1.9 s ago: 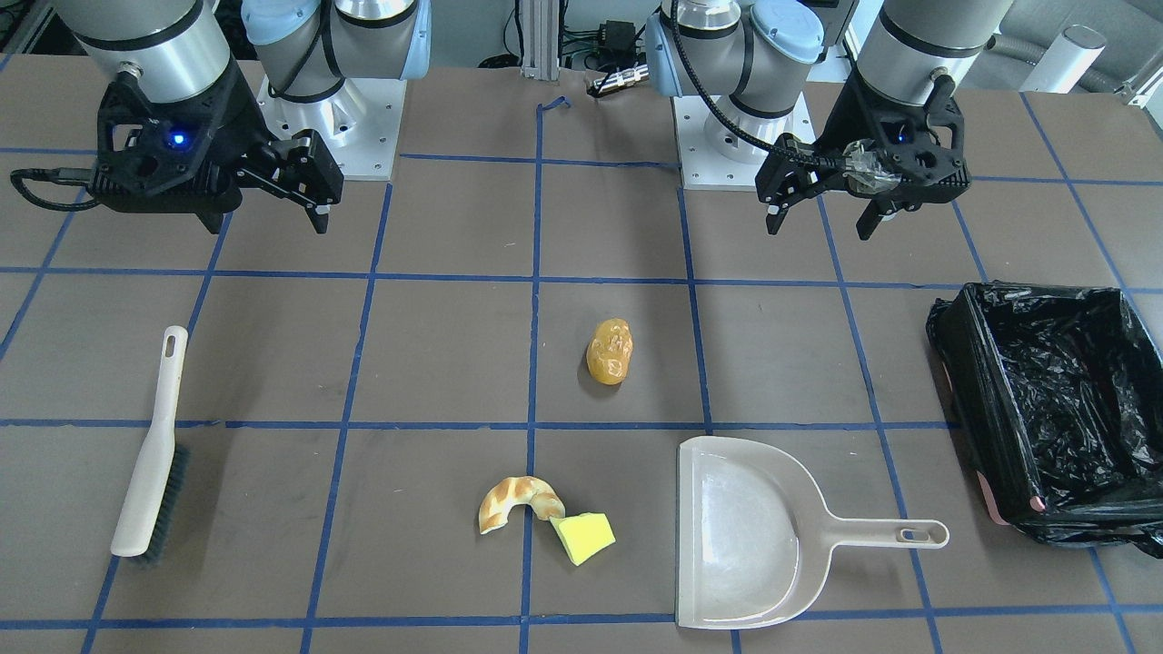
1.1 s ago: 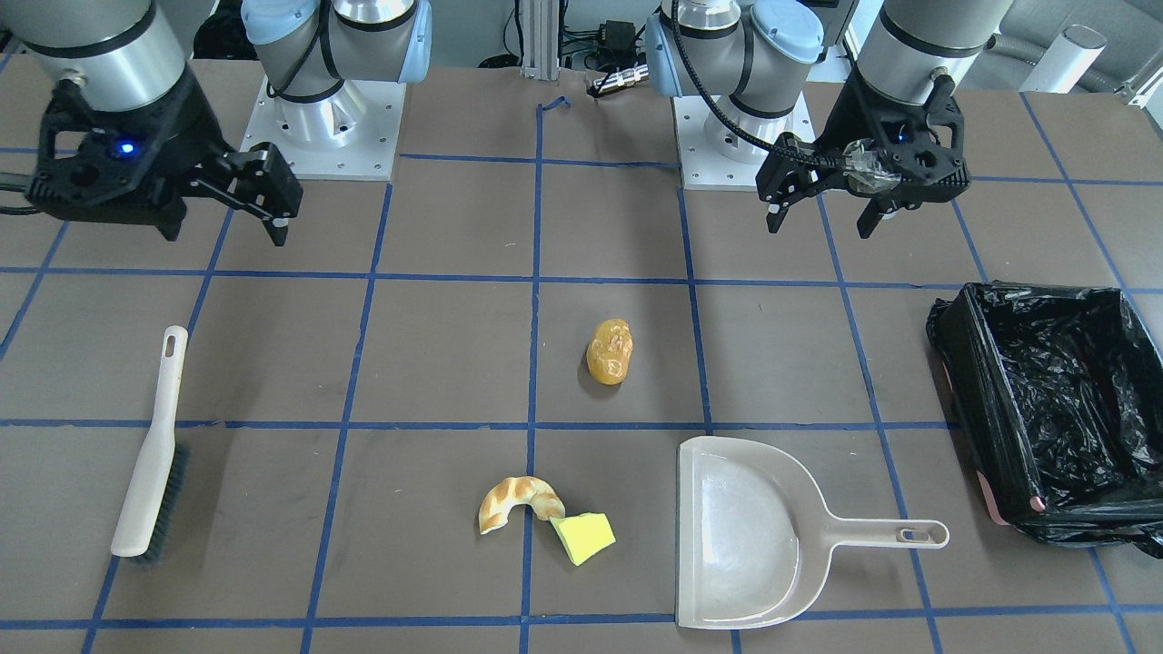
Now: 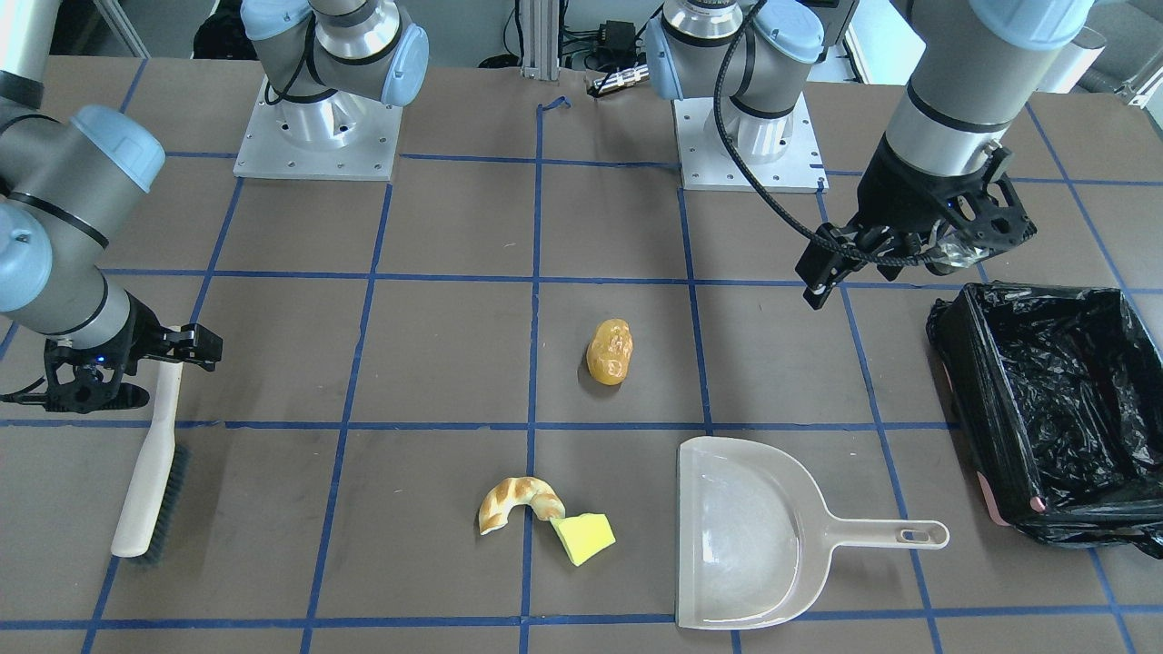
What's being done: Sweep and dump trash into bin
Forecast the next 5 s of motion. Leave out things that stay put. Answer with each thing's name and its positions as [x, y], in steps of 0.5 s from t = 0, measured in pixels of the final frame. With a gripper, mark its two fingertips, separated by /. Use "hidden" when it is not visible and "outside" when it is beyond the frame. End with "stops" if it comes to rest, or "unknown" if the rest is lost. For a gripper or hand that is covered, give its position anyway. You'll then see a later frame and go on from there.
white hand brush: [153, 458] [153, 458] [153, 458] [153, 459] [156, 466] [159, 472] [249, 478] [392, 490] [439, 490] [479, 494] [507, 503]
curved croissant: [520, 500] [520, 500] [520, 500] [520, 500] [520, 500] [520, 500] [520, 500] [520, 500] [520, 500] [530, 499] [554, 498]
robot's left gripper: [879, 277]/[815, 307] [877, 280]/[843, 335] [880, 346]/[870, 410] [879, 418]/[878, 486] [878, 463]/[882, 535] [872, 478]/[884, 551] [864, 489]/[875, 561] [863, 494]/[873, 560] [869, 522]/[873, 547] [886, 524]/[890, 550] [886, 523]/[890, 549]
robot's right gripper: [211, 365]/[140, 368] [210, 367]/[144, 368] [202, 368]/[149, 369] [194, 371]/[161, 371] [180, 373]/[159, 373] [179, 378]/[156, 377] [285, 378]/[261, 376] [421, 384]/[399, 382] [477, 385]/[457, 383] [493, 389]/[473, 387] [504, 393]/[484, 391]

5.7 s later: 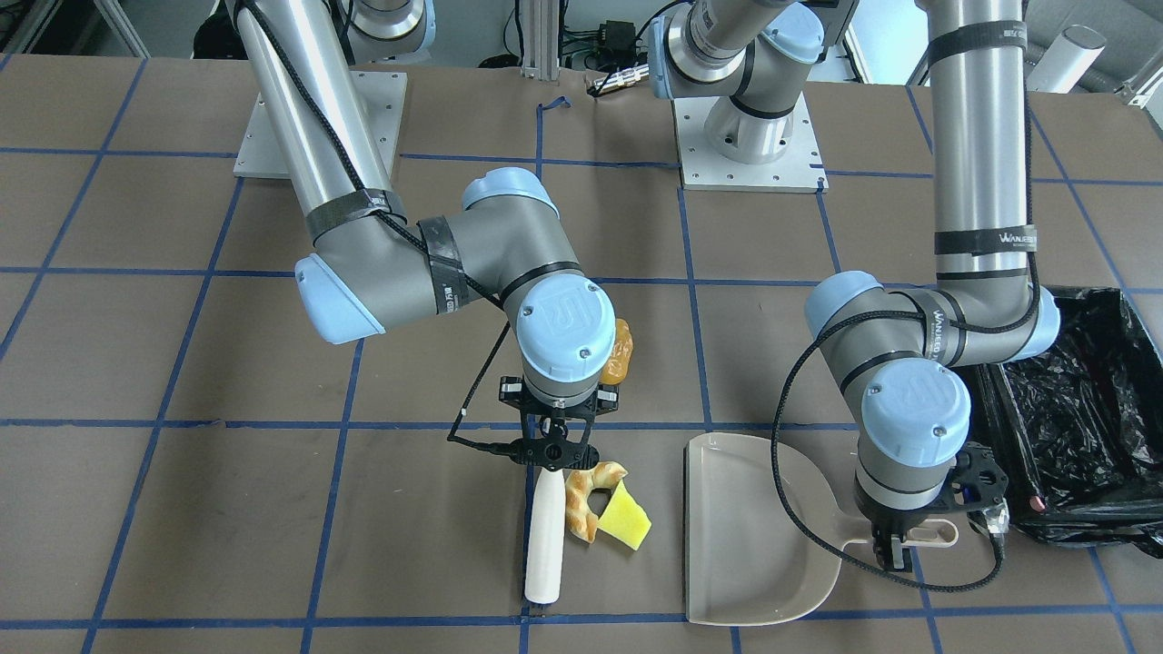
white hand brush: [545, 516] [552, 517] [560, 517] [563, 518] [567, 517] [579, 516] [608, 520] [671, 531] [681, 537] [681, 524] [680, 511]
curved croissant: [587, 496] [593, 497] [599, 499] [602, 500] [605, 499] [616, 498] [644, 497] [705, 490] [707, 489] [713, 492] [719, 495]
yellow sponge piece: [625, 518] [632, 516] [638, 515] [642, 514] [645, 513] [657, 511] [685, 501] [738, 469] [747, 467] [752, 470] [757, 474]
robot's left gripper: [878, 524]/[882, 549] [876, 524]/[881, 550] [883, 524]/[889, 549] [903, 515]/[908, 541] [901, 514]/[906, 540] [891, 514]/[896, 540] [880, 515]/[885, 541] stops
robot's right gripper: [564, 411]/[544, 409] [581, 415]/[561, 414] [581, 415]/[561, 414] [581, 415]/[562, 414] [583, 415]/[564, 413] [602, 416]/[582, 414] [660, 427]/[640, 425] [704, 431]/[684, 429] [705, 435]/[685, 433] [657, 417]/[637, 415] [676, 401]/[657, 398]

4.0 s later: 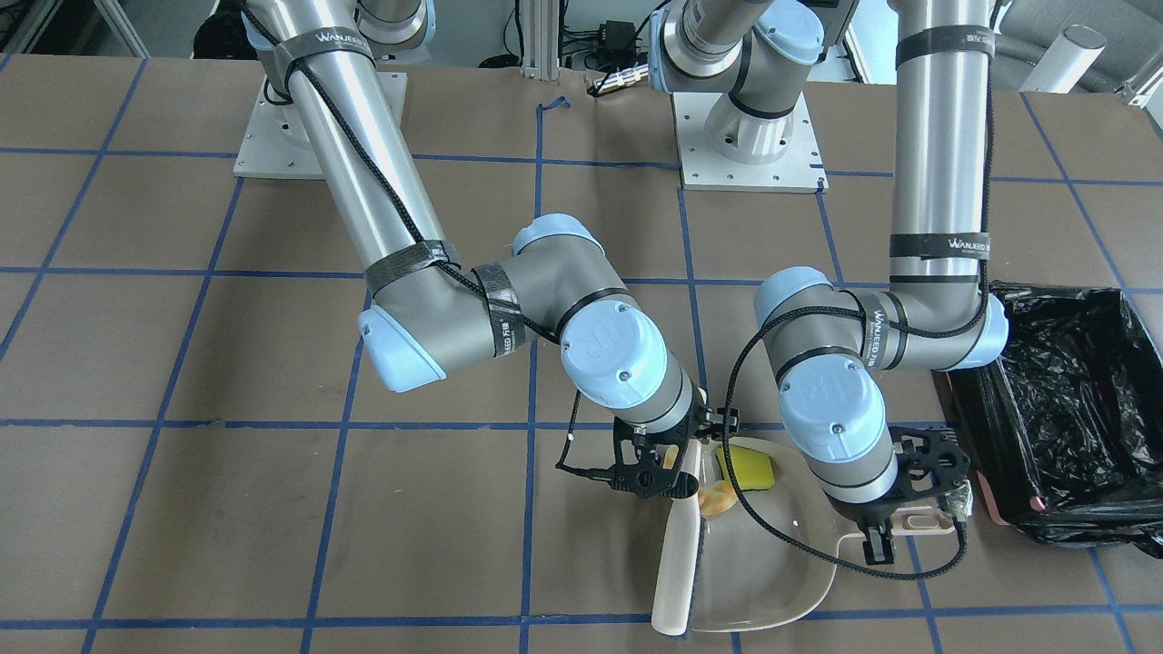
white hand brush: [681, 538] [681, 524] [680, 510] [680, 497] [625, 474] [569, 452] [523, 409] [512, 353] [541, 327] [570, 341] [597, 353]
white plastic dustpan: [774, 532] [774, 532] [774, 532] [774, 532] [771, 520] [767, 508] [761, 478] [751, 432] [738, 402] [730, 397] [727, 395]
curved croissant: [707, 489] [713, 492] [719, 495] [725, 498] [725, 487] [725, 476] [724, 448] [716, 403] [702, 375] [695, 371] [701, 378]
yellow sponge piece: [747, 467] [752, 470] [758, 474] [763, 478] [763, 469] [763, 461] [759, 433] [748, 389] [732, 362] stops
golden oval bread roll: hidden hidden hidden [609, 351] [609, 351] [609, 351] [609, 351] [609, 351] [610, 351] [615, 352] [633, 361]
robot's left gripper: [878, 515]/[883, 541] [878, 515]/[883, 541] [878, 515]/[883, 541] [878, 515]/[883, 541] [877, 515]/[882, 541] [876, 510]/[881, 536] [867, 466]/[871, 490] [854, 413]/[857, 435] [833, 380]/[838, 400] [822, 374]/[827, 393] [820, 375]/[825, 394]
robot's right gripper: [704, 435]/[684, 433] [656, 415]/[636, 413] [677, 401]/[658, 398] [711, 399]/[692, 396] [670, 410]/[650, 409] [592, 380]/[572, 379] [528, 310]/[508, 309] [528, 268]/[510, 265] [564, 245]/[547, 241] [594, 263]/[577, 259] [619, 278]/[602, 276]

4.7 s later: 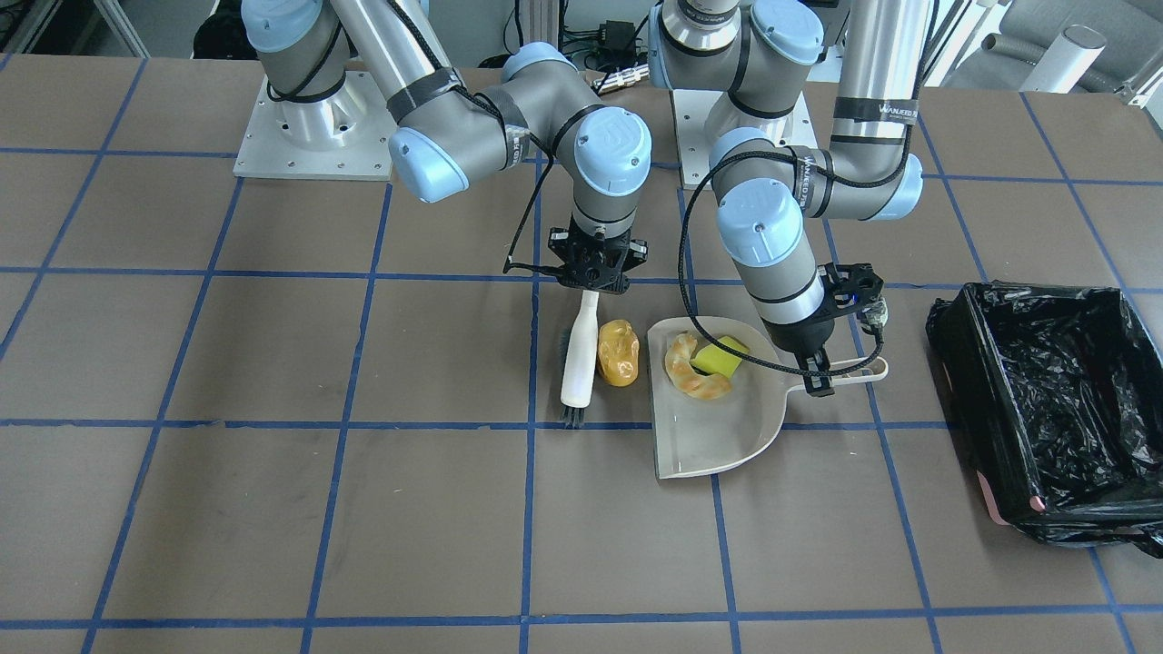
white hand brush: [581, 347] [608, 358] [634, 369] [652, 379] [644, 385] [636, 391] [635, 390] [633, 389] [633, 391] [635, 395] [633, 400]
curved croissant: [692, 369] [707, 385] [721, 402] [732, 414] stops
yellow sponge piece: [720, 356] [730, 365] [741, 374] stops
golden oval bread roll: [618, 352] [644, 368] [670, 383] [689, 394] [681, 393] [674, 392] [673, 394] [673, 395] [675, 398] [679, 400] [683, 403]
robot's right gripper: [603, 272]/[586, 270] [633, 285]/[616, 283] [662, 293]/[645, 292] [673, 293]/[655, 292] [663, 300]/[645, 300] [623, 304]/[605, 305] [590, 306]/[572, 306] [617, 301]/[599, 301] [658, 299]/[640, 300] [673, 296]/[655, 297] [641, 312]/[623, 313]

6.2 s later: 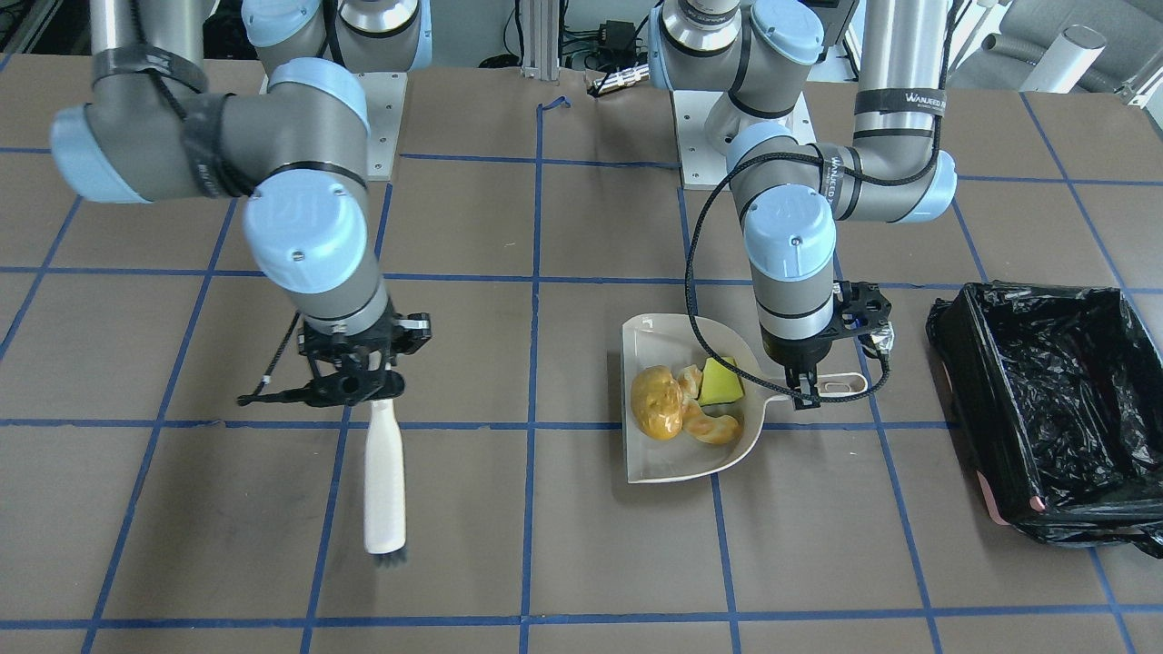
white hand brush: [383, 465] [276, 475] [169, 485] [119, 490] stops
white plastic dustpan: [703, 396] [672, 399] [641, 402] [658, 406] [729, 406] [852, 366] [949, 330] [1017, 297] [1072, 284] [1103, 293] [1125, 309]
curved croissant: [705, 416] [677, 424] [650, 432] [671, 442] [747, 448] [868, 412] [964, 377] [1030, 345] [1086, 330] hidden hidden
yellow sponge piece: [720, 381] [692, 387] [664, 392] [681, 394] [732, 394] hidden hidden hidden hidden hidden hidden
golden oval bread roll: [660, 401] [630, 404] [601, 407] [626, 412] [709, 413] [844, 374] [948, 336] [1013, 301] [1067, 285] [1095, 294] [1113, 312]
robot's left gripper: [798, 385]/[802, 406] [759, 401]/[764, 423] [733, 413]/[738, 436] [764, 418]/[773, 444] [824, 412]/[837, 438] [917, 381]/[934, 407] [1019, 347]/[1036, 370] [1082, 326]/[1097, 347] [1143, 314]/[1159, 334] outside outside
robot's right gripper: [393, 359]/[372, 361] [237, 380]/[213, 381] [161, 392]/[138, 392] [157, 399]/[135, 399] [161, 401]/[139, 400] [157, 400]/[135, 399] [158, 399]/[124, 398] [159, 408]/[81, 404] [132, 395]/[45, 388] [112, 335]/[15, 325] [175, 287]/[72, 278]

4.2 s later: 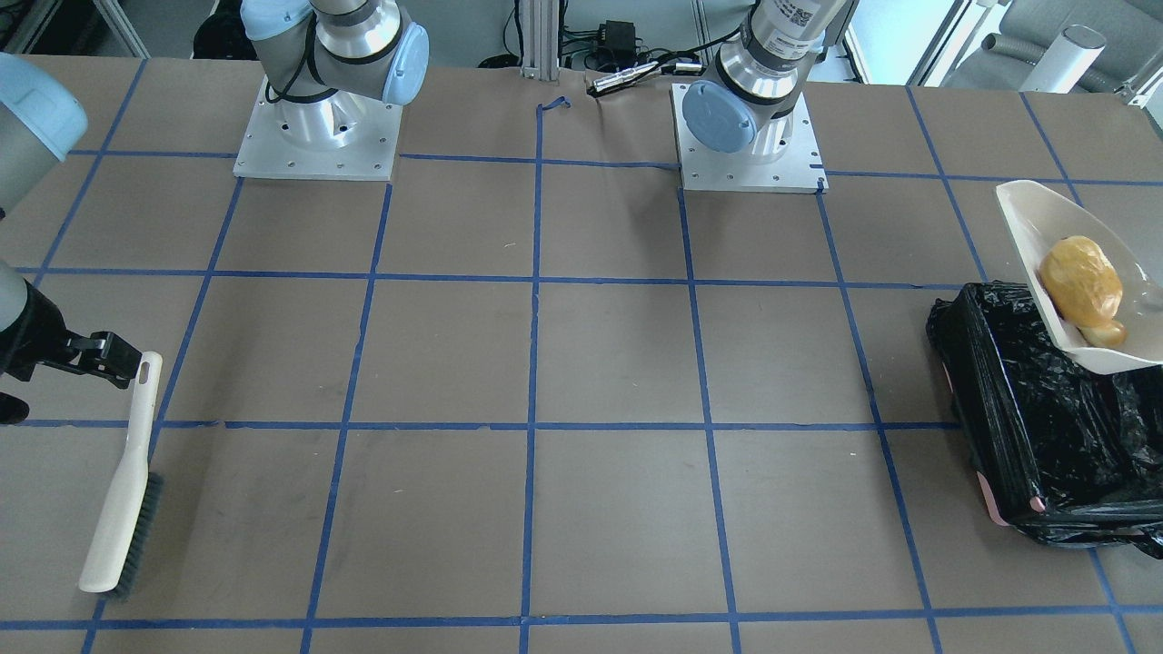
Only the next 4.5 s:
white plastic dustpan: [1088, 282] [1110, 298] [1132, 314] [1150, 332] [1156, 350] [1154, 342] stops
curved croissant: [1103, 327] hidden hidden hidden hidden hidden [1138, 360] [1135, 360] [1133, 357] [1139, 347]
golden oval bread roll: [1083, 282] [1101, 299] [1118, 317] [1134, 336] [1134, 358] [1088, 355] [1042, 353] [1022, 368] [1007, 380] [1003, 376]
robot's left gripper: [1160, 314]/outside outside outside outside outside outside outside outside outside outside
robot's right gripper: [123, 381]/[32, 373] [120, 316]/[19, 306] [205, 279]/[104, 270] [276, 255]/[179, 246] [309, 246]/[213, 237] [316, 243]/[220, 235] [324, 241]/[228, 235] [343, 241]/[249, 239] stops

